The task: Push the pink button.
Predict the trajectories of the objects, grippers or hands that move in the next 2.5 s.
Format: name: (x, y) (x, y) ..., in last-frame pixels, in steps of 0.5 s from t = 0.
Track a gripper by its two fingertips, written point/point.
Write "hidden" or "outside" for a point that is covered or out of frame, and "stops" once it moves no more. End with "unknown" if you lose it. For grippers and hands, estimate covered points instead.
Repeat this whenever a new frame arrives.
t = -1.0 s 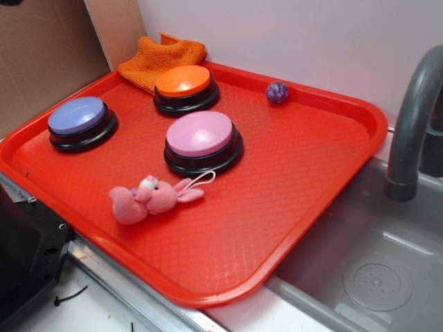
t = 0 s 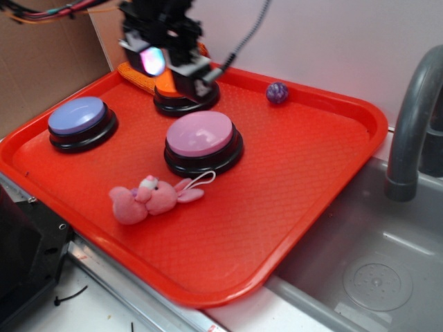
robot's right gripper: (157, 77)/(196, 95) (200, 113)/(234, 136) (197, 113)/(231, 138) (174, 83)/(210, 107) (160, 78)/(196, 101) (150, 74)/(187, 96)

